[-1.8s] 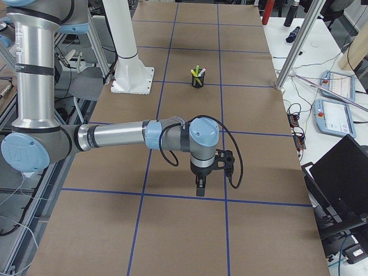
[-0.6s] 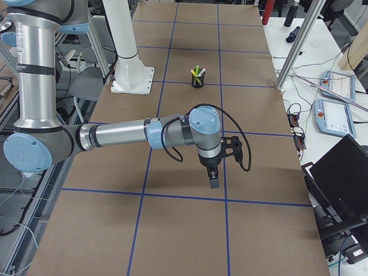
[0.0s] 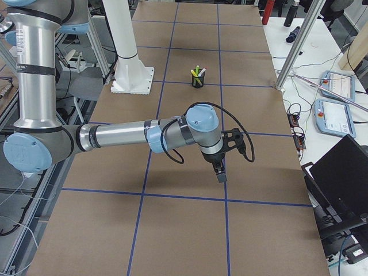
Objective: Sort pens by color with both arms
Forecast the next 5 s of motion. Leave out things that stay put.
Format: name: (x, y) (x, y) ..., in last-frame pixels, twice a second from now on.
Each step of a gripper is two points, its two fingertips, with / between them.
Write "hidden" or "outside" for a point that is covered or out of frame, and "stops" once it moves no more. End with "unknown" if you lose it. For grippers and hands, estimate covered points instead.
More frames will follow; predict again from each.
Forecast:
robot's left gripper: outside outside outside outside outside outside stops
robot's right gripper: (217, 159)/(223, 178) (222, 135)/(230, 154) (229, 107)/(233, 124) (231, 84)/(231, 100) (224, 77)/(223, 91) (215, 72)/(213, 85) (204, 72)/(203, 82) (196, 70)/(196, 79) (196, 68)/(196, 75) (198, 70)/(198, 77) (199, 72)/(199, 78)

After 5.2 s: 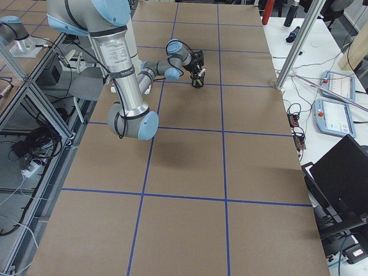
blue highlighter pen: hidden hidden hidden hidden hidden (202, 71) (210, 60) (226, 68) (243, 80) (253, 91) (255, 100)
robot's right gripper: (199, 72)/(199, 78) (200, 72)/(200, 78) (201, 73)/(201, 78) (201, 74)/(201, 76) (202, 71)/(202, 74) (206, 63)/(206, 66) (212, 55)/(212, 58) (227, 61)/(227, 63) (243, 72)/(242, 74) (254, 86)/(254, 88) (252, 94)/(252, 96)

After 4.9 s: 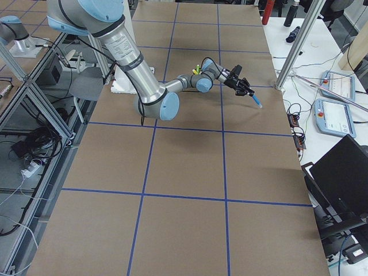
blue highlighter pen: (256, 100) (249, 97) (244, 95) (241, 94) (240, 97) stops
robot's left gripper: outside outside/(217, 0) outside/(217, 0) outside/(217, 0) outside/(220, 0) (227, 4)/(225, 8) (224, 16)/(222, 21) (218, 31)/(217, 38) (214, 47)/(213, 54) (205, 60)/(205, 68) (202, 63)/(202, 71)
robot's right gripper: (254, 94)/(253, 96) (247, 92)/(246, 94) (243, 87)/(242, 89) (242, 83)/(240, 88) (247, 74)/(244, 86) (251, 77)/(249, 89) (249, 85)/(249, 98) (249, 100)/(253, 115) (245, 111)/(253, 126) (241, 115)/(250, 130) (241, 116)/(251, 130)

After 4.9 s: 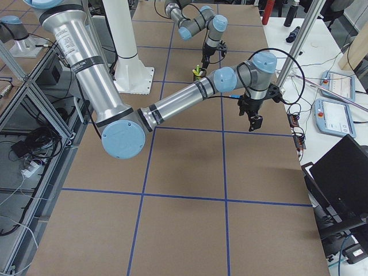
white marker with red cap: (200, 74) (200, 74) (200, 74) (200, 74) (200, 74) (200, 75) (200, 75) (200, 74) (203, 69) (212, 60) hidden
robot's left gripper: (202, 63)/(202, 71) (204, 64)/(203, 71) (205, 64)/(205, 70) (206, 66)/(206, 71) (206, 67)/(205, 71) (206, 67)/(205, 71) (205, 68)/(205, 70) (205, 67)/(205, 68) (206, 60)/(205, 61) (213, 50)/(213, 51) (226, 47)/(226, 49)

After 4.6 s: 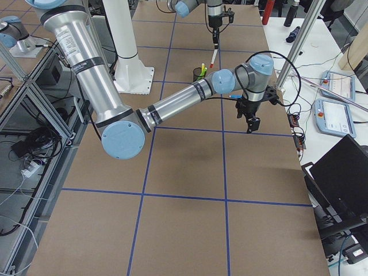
white marker with red cap: (214, 57) hidden hidden hidden hidden hidden hidden hidden hidden hidden (241, 91)
robot's left gripper: (216, 49)/(216, 50) (229, 48)/(229, 49) (243, 59)/(243, 60) (251, 66)/(251, 67) (251, 73)/(251, 75) (248, 77)/(249, 79) (243, 80)/(243, 82) (240, 80)/(240, 82) (238, 75)/(238, 83) (241, 66)/(240, 74) (241, 45)/(239, 53)
robot's right gripper: (239, 118)/(248, 132) (239, 119)/(247, 134) (238, 121)/(247, 135) (238, 122)/(246, 136) (238, 123)/(246, 137) (239, 122)/(246, 137) (239, 122)/(246, 137) (239, 122)/(246, 137) (239, 122)/(247, 136) (242, 115)/(249, 129) (242, 98)/(247, 113)

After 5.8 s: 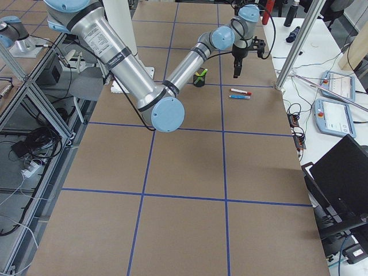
green highlighter pen: (201, 76) (201, 76) (201, 76) (201, 76) (201, 76) (201, 76) (201, 76) (201, 76) (201, 76) (204, 70) (205, 66)
robot's left gripper: (244, 14)/(239, 21) (245, 7)/(239, 14) (245, 5)/(240, 11) (246, 3)/(240, 9) (246, 3)/(240, 9) (246, 2)/(240, 9) (245, 2)/(239, 9) stops
robot's right gripper: (235, 64)/(235, 77) (229, 54)/(228, 64) (221, 56)/(220, 64) (209, 59)/(209, 66) (207, 63)/(207, 70) (207, 66)/(207, 71) (206, 68)/(206, 71) (206, 69)/(206, 72) (205, 70)/(205, 71) (209, 66)/(209, 67) (211, 53)/(211, 54)

